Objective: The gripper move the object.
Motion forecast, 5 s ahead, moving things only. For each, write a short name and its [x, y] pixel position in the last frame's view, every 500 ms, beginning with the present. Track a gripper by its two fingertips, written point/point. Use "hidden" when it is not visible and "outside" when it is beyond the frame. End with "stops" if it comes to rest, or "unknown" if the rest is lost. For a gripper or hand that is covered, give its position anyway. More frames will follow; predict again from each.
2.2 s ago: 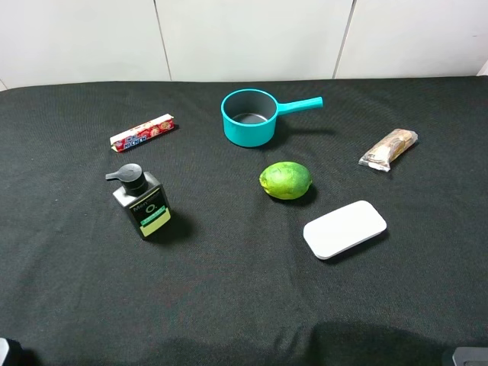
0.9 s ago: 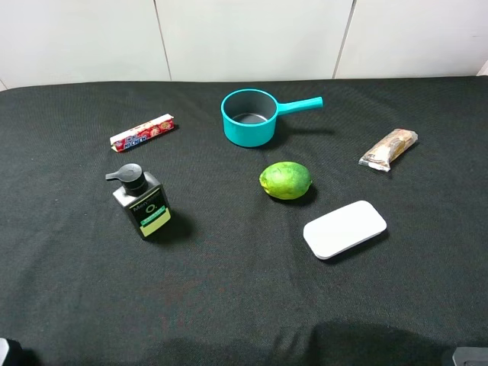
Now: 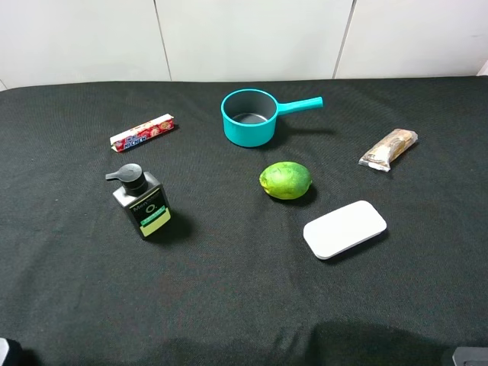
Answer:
black robot gripper: outside outside outside outside outside [33, 121]/[0, 100] [62, 121]/[7, 99] [96, 127]/[38, 103] [127, 145]/[74, 118] [150, 169]/[101, 136] [159, 187]/[115, 150]

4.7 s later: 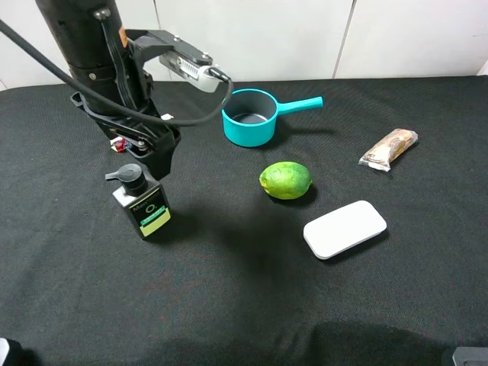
black pump bottle with green label: [141, 202] [141, 202] [141, 202] [141, 202] [141, 202] [141, 202] [141, 202] [141, 202] [142, 203] [142, 203] [148, 182]
black robot gripper: [159, 179]/[113, 143] [159, 193]/[116, 155] [159, 204]/[119, 166] [160, 211]/[123, 173] [163, 214]/[127, 176] [165, 217]/[130, 178] [163, 220]/[128, 182] [162, 219]/[130, 184] [156, 213]/[137, 191] [154, 211]/[140, 194] [161, 190]/[146, 173]

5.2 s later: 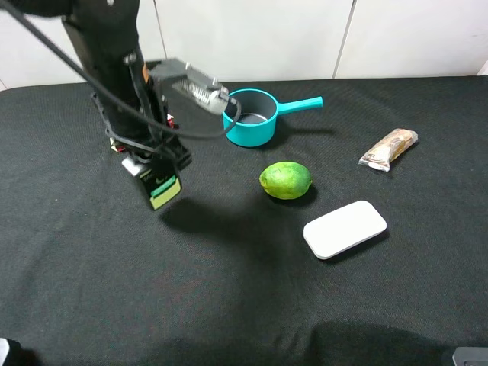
black pump bottle with green label: [151, 172] [162, 107] [158, 68] [135, 59] [112, 51] [77, 46] [84, 68] [115, 108] [124, 127] [128, 134] [128, 133]
black robot gripper: [164, 179]/[149, 163] [175, 114]/[157, 99] [172, 75]/[150, 61] [150, 66]/[128, 52] [129, 56]/[105, 43] [93, 50]/[70, 38] [99, 72]/[78, 61] [128, 111]/[110, 101] [137, 130]/[120, 120] [141, 136]/[124, 127] [141, 135]/[123, 126]

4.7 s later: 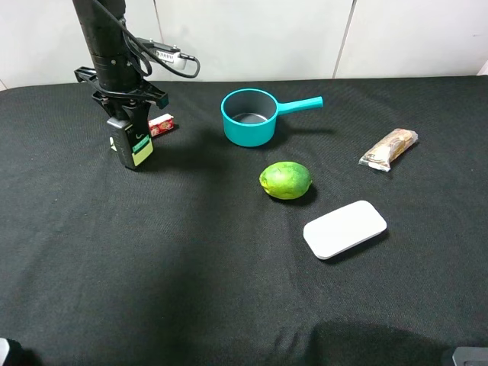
black robot gripper: [142, 135]/[124, 126] [140, 136]/[123, 127] [146, 139]/[110, 126] [147, 138]/[109, 126] [148, 138]/[107, 125] [148, 119]/[103, 106] [131, 69]/[78, 57] outside outside outside outside

